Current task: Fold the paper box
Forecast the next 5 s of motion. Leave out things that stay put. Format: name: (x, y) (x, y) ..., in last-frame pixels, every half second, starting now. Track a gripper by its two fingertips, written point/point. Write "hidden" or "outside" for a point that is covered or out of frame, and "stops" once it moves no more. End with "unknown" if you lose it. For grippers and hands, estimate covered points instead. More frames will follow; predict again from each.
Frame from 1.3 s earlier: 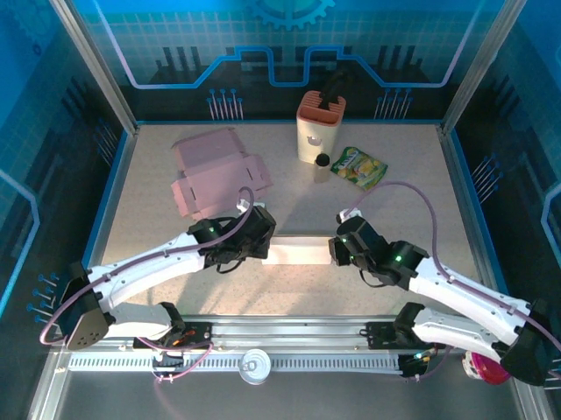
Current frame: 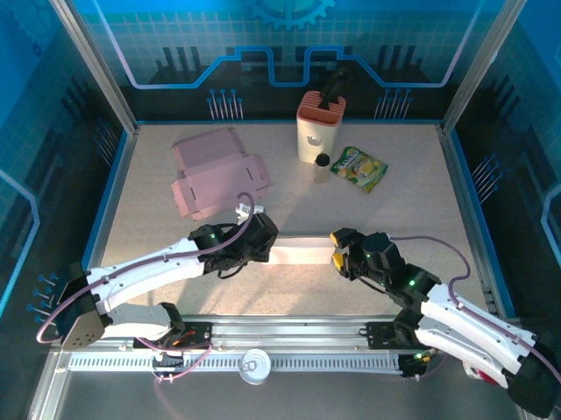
white rectangular block: (297, 250) (297, 250) (297, 250) (297, 249) (298, 249) (298, 249) (297, 248) (298, 248) (301, 249) (304, 250) (310, 251)
robot's left gripper: (259, 243)/(260, 243) (256, 245)/(263, 245) (244, 243)/(259, 240) (251, 241)/(262, 238) (254, 241)/(261, 239) (258, 241)/(262, 240) (260, 240)/(261, 239) (260, 243)/(264, 242) (263, 245)/(265, 245) (270, 248)/(272, 248) (281, 254)/(284, 254)
robot's right gripper: (333, 236)/(335, 253) (334, 237)/(335, 248) (334, 237)/(335, 247) (333, 237)/(334, 246) (333, 237)/(334, 246) (334, 239)/(335, 247) (334, 238)/(335, 244) (335, 240)/(336, 244) (336, 240)/(342, 258) (319, 236)/(328, 258) (320, 235)/(328, 254)

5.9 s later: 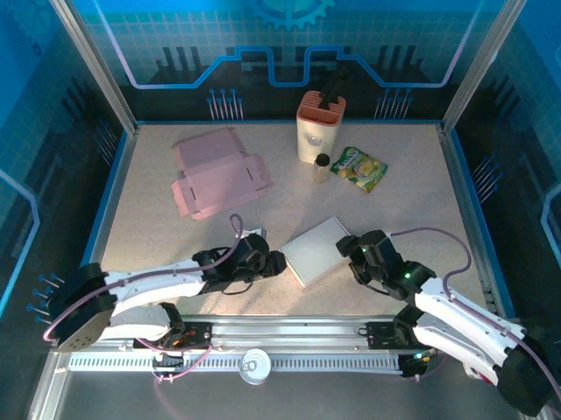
pink paper box: (219, 173) (219, 173) (219, 173) (219, 173) (220, 174) (221, 176) (244, 200) (259, 219) (254, 224) (260, 221) (263, 218)
white rectangular block: (319, 252) (339, 251) (358, 251) (366, 250) stops
robot's left gripper: (270, 265)/(283, 262) (287, 266)/(298, 262) (319, 256)/(322, 255) (326, 244)/(336, 240) (237, 200)/(245, 194) (223, 201)/(227, 197) (246, 232)/(251, 230) (258, 250)/(265, 250) (211, 232)/(224, 224) (204, 226)/(216, 219) (211, 223)/(221, 216)
robot's right gripper: (340, 246)/(350, 262) (341, 232)/(356, 243) (344, 233)/(360, 242) (348, 234)/(363, 242) (323, 246)/(340, 248) (309, 244)/(325, 245) (312, 238)/(330, 240) (312, 239)/(330, 241) (281, 245)/(298, 246) (285, 238)/(301, 239) (292, 230)/(306, 229)

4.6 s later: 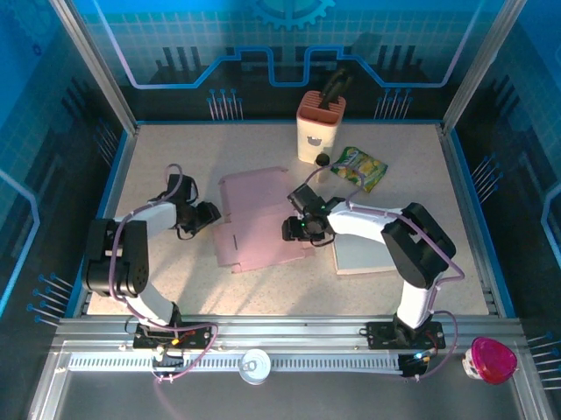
pink paper box: (261, 220) (264, 217) (265, 217) (264, 217) (263, 217) (263, 217) (264, 217) (261, 212) (259, 208) stops
robot's left gripper: (206, 225)/(217, 218) (215, 224)/(225, 217) (218, 229)/(227, 222) (220, 226)/(226, 221) (220, 224)/(225, 219) (221, 229)/(226, 223) (225, 230)/(225, 229) (224, 219)/(224, 219) stops
robot's right gripper: (288, 235)/(304, 235) (292, 230)/(306, 229) (293, 230)/(307, 228) (294, 229)/(308, 227) (293, 227)/(307, 225) (296, 226)/(310, 224) (296, 226)/(309, 224) (299, 229)/(316, 234) (285, 235)/(294, 250) (287, 231)/(289, 237) (292, 225)/(293, 228)

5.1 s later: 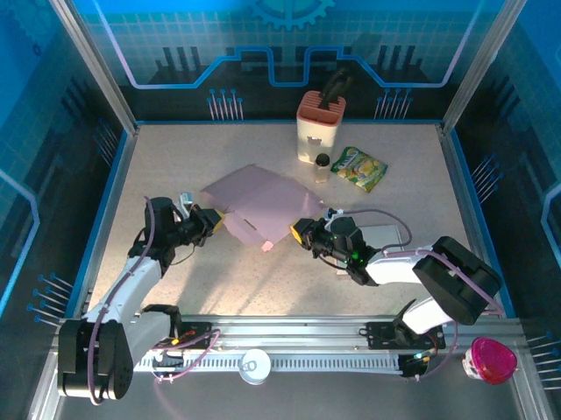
pink paper box: (262, 206) (267, 202) (286, 208) (284, 206) (282, 201) (286, 209) (286, 216) (284, 224) (280, 228) stops
robot's left gripper: (224, 216)/(224, 216) (217, 225)/(223, 215) (201, 223)/(209, 213) (205, 225)/(212, 215) (203, 225)/(212, 216) (243, 212)/(249, 208) (243, 220)/(247, 216) (204, 237)/(215, 231) (207, 243)/(217, 238) (208, 244)/(217, 240) (211, 240)/(221, 236)
robot's right gripper: (293, 225)/(293, 227) (293, 213)/(293, 213) (292, 210)/(292, 210) (287, 206)/(287, 206) (284, 204)/(284, 204) (287, 205)/(287, 205) (273, 198)/(273, 198) (262, 205)/(262, 205) (254, 205)/(254, 205) stops

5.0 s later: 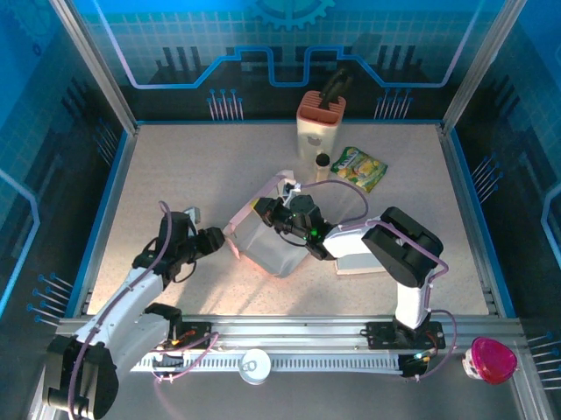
robot's left gripper: (212, 240)/(221, 236) (218, 241)/(226, 239) (224, 244)/(232, 242) (231, 240)/(238, 240) (235, 240)/(242, 241) (238, 241)/(245, 242) (243, 239)/(249, 239) (244, 236)/(250, 237) (245, 233)/(248, 233) (243, 229)/(243, 229) (225, 221)/(226, 221)
robot's right gripper: (253, 205)/(253, 205) (254, 204)/(254, 204) (257, 202)/(257, 202) (257, 202)/(257, 202) (257, 202)/(257, 202) (257, 202)/(257, 202) (259, 201)/(259, 201) (261, 203)/(261, 203) (264, 203)/(264, 203) (265, 202)/(265, 202) (266, 198)/(271, 209)

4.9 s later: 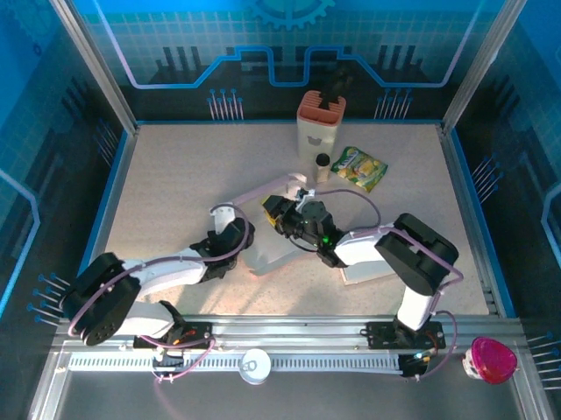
pink paper box: (269, 225) (263, 223) (271, 223) (279, 220) (280, 220) (276, 229) (273, 237) (273, 235) (275, 234) stops
robot's left gripper: (231, 224)/(231, 224) (220, 219)/(220, 219) (229, 213)/(230, 213) (238, 213)/(239, 213) (244, 212)/(244, 212) (237, 221)/(237, 221) (231, 227)/(231, 227) (231, 226)/(231, 226) (231, 227)/(233, 227) (233, 224)/(240, 224) (235, 224)/(238, 224)
robot's right gripper: (263, 202)/(266, 211) (289, 188)/(298, 196) (322, 185)/(330, 188) (329, 195)/(334, 195) (328, 195)/(336, 194) (290, 202)/(301, 206) (263, 192)/(270, 202) (265, 188)/(267, 193) (266, 193)/(266, 193) stops

